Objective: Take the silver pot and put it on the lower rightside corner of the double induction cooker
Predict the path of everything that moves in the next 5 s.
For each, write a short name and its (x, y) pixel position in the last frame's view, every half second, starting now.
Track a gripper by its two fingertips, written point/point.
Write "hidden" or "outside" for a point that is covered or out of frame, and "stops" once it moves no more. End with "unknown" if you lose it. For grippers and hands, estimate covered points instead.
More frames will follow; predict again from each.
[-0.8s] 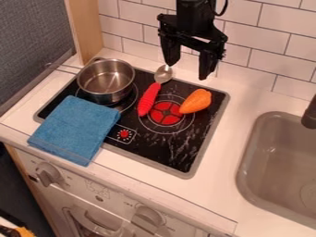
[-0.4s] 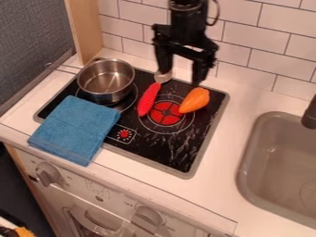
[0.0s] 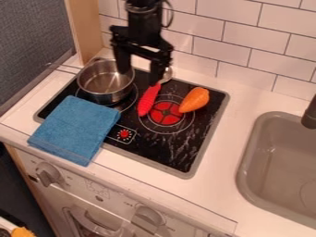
silver pot with wire handle: (105, 81) (105, 81) (103, 81) (100, 82) (122, 80) (151, 84) (175, 114) (188, 133) (185, 141) (188, 148) (192, 152)
black robot gripper: (123, 73)/(154, 85) (110, 86)/(140, 97) (112, 89)/(130, 99) (117, 89)/(125, 97) (144, 90)/(151, 97) (177, 100)/(184, 106) (201, 133)/(208, 141) (211, 153)/(217, 160) (212, 158)/(218, 165) (205, 159)/(223, 169) (193, 148)/(226, 166)

